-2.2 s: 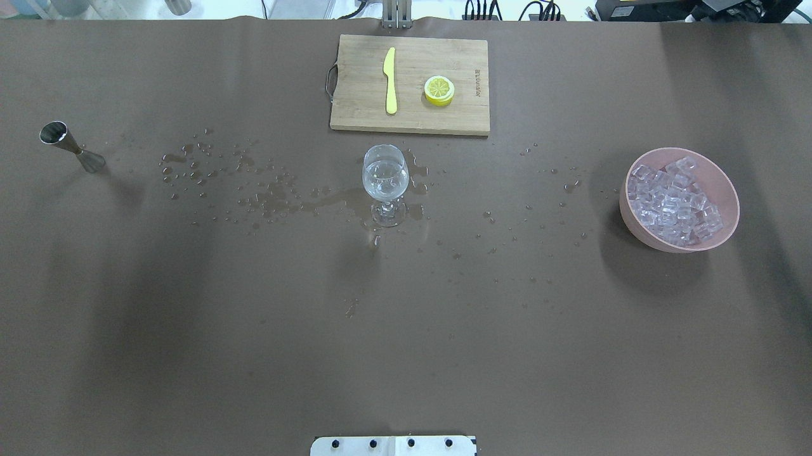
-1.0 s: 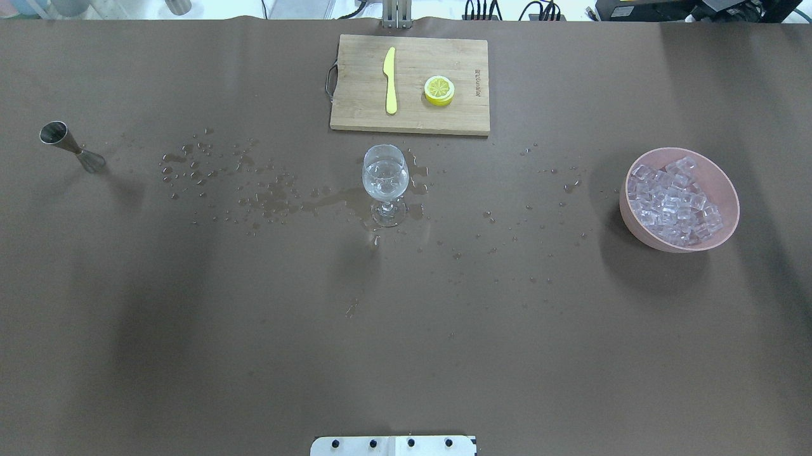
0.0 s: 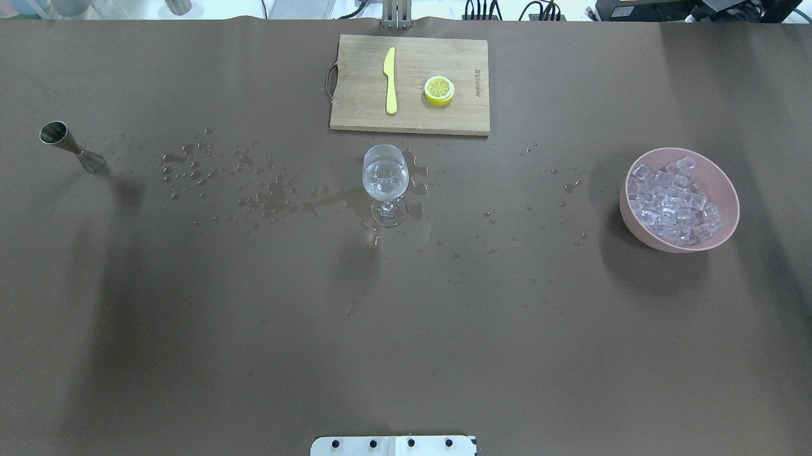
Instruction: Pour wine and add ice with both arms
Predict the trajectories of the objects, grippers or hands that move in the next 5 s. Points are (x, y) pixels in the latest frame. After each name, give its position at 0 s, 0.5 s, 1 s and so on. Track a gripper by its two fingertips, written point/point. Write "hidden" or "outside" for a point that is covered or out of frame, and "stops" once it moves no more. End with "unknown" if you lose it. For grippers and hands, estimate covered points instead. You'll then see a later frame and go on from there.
steel jigger: (72, 147) (72, 147) (72, 147) (72, 147) (72, 147) (72, 147) (72, 147) (72, 145) (72, 140) (72, 134) (92, 104)
robot's left gripper: outside outside outside/(3, 125) outside/(35, 137) (26, 142)/(69, 148) (31, 137)/(77, 141) (70, 140)/(115, 144) (72, 145)/(116, 150) (75, 144)/(112, 148) (79, 128)/(90, 129) (99, 98)/(110, 99)

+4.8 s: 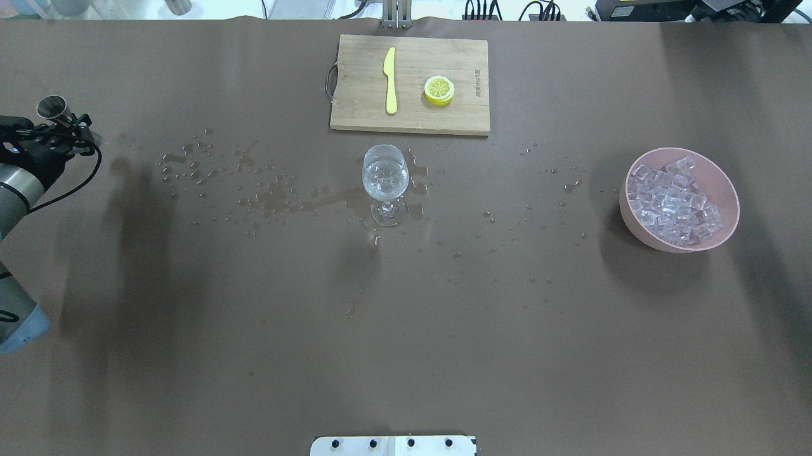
steel jigger: (71, 123) (124, 85) (215, 61) (315, 104) (338, 114) (342, 118) (343, 126) (343, 133) (340, 133) (322, 121) (263, 85)
robot's left gripper: (81, 115)/(92, 116) (130, 70)/(142, 72) (217, 59)/(230, 63) (307, 97)/(320, 103) (328, 103)/(339, 113) (331, 106)/(338, 117) (338, 116)/(342, 128) (342, 117)/(344, 130) (342, 119)/(341, 132) (338, 107)/(337, 121) (268, 69)/(280, 81)
robot's right gripper: outside outside outside outside outside outside (811, 150)/outside (810, 150)/outside (810, 150)/outside (802, 149)/outside (785, 148)/outside

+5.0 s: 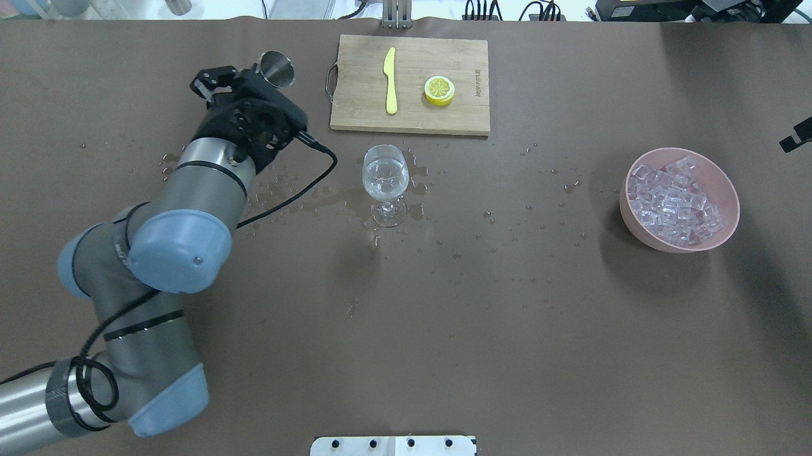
steel jigger: (258, 81) (159, 62) (126, 91) (107, 115) (94, 126) (99, 135) stops
robot's left gripper: (257, 67)/(270, 78) (162, 60)/(177, 65) (137, 93)/(149, 96) (107, 118)/(118, 120) (97, 125)/(108, 126) (81, 129)/(108, 131) (37, 152)/(79, 157) (10, 157)/(51, 162) outside/(32, 126) outside/(8, 111) outside
robot's right gripper: (785, 148)/outside (785, 152)/outside (784, 154)/outside (783, 155)/outside (782, 154)/outside (779, 151)/outside (771, 150)/(810, 144) (702, 157)/(746, 154) (667, 190)/(711, 184) (654, 203)/(698, 194) (652, 205)/(696, 196)

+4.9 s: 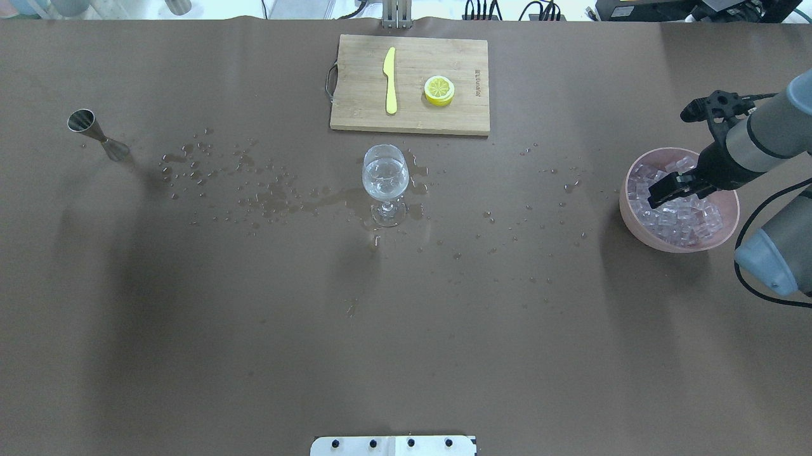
clear ice cube: (674, 205) (674, 205) (673, 206) (661, 196) (616, 174) (518, 163) (428, 157) (386, 163) (384, 172) stops
robot's right gripper: (651, 204)/(695, 195) (656, 208)/(695, 201) (656, 207)/(684, 204) (650, 198)/(664, 197) (619, 165)/(634, 164) (484, 162)/(501, 166) (384, 150)/(402, 156) (375, 154)/(394, 160) (360, 145)/(413, 163) (466, 143)/(519, 154) (665, 130)/(714, 126)

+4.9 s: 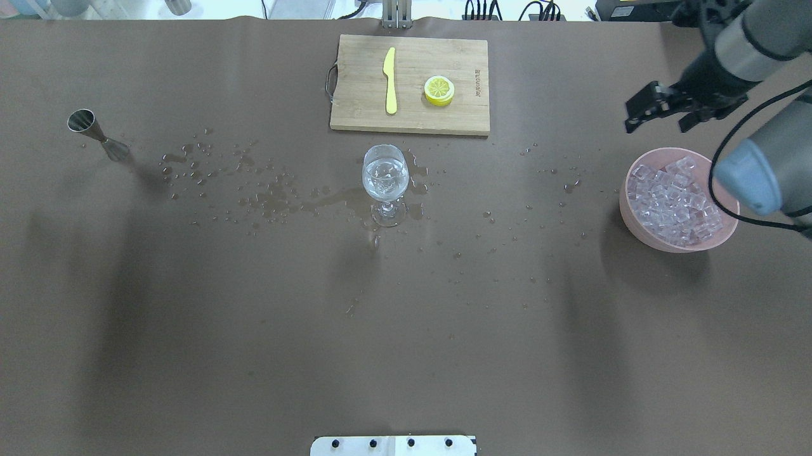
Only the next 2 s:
robot's right gripper: (628, 130)/(678, 129) (792, 139)/outside outside outside outside

